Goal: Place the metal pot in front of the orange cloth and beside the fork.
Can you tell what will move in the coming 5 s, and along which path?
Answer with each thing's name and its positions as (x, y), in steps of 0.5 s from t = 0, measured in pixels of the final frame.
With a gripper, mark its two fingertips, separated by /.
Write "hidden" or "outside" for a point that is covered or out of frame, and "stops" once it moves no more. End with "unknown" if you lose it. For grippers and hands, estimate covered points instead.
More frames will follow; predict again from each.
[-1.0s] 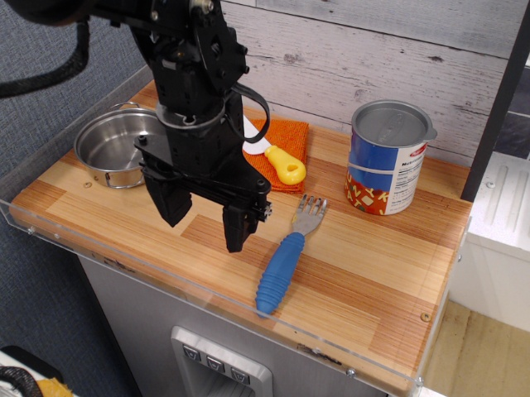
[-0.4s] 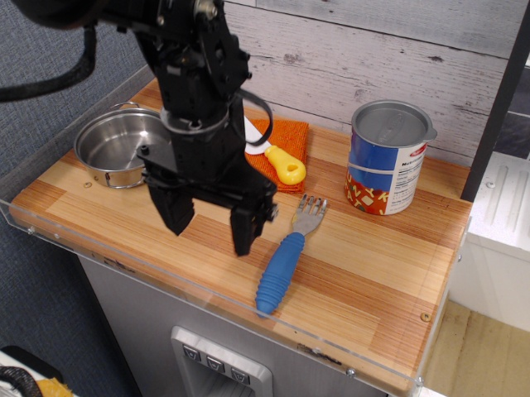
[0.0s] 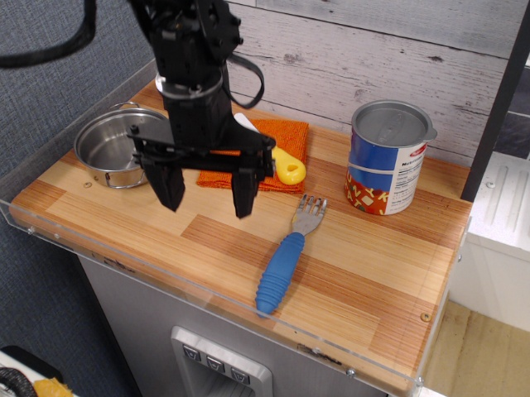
metal pot: (124, 147) (124, 147) (124, 147) (122, 147) (119, 147) (105, 146) (99, 150) (140, 159) (181, 195) (203, 207) (210, 211)
black robot gripper: (173, 209)/(243, 217) (149, 180)/(215, 182) (137, 153)/(195, 159) (137, 155)/(180, 163) (142, 165)/(169, 172) (141, 158)/(156, 165) (140, 155)/(155, 160) (183, 155)/(197, 157) (219, 184)/(232, 179) (241, 195)/(254, 189) (250, 202)/(262, 194)

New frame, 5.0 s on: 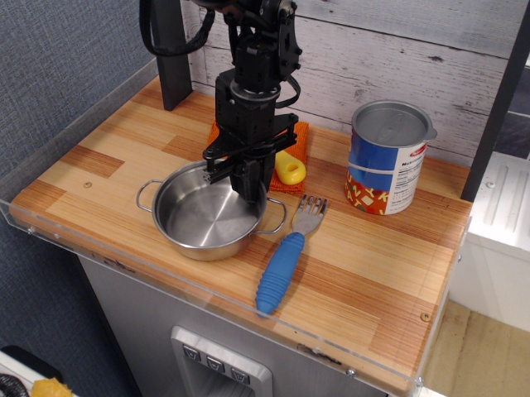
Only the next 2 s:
black robot gripper: (250, 202)/(262, 194) (234, 199)/(263, 184) (218, 197)/(264, 175) (189, 160)/(244, 148) (165, 127)/(226, 133)

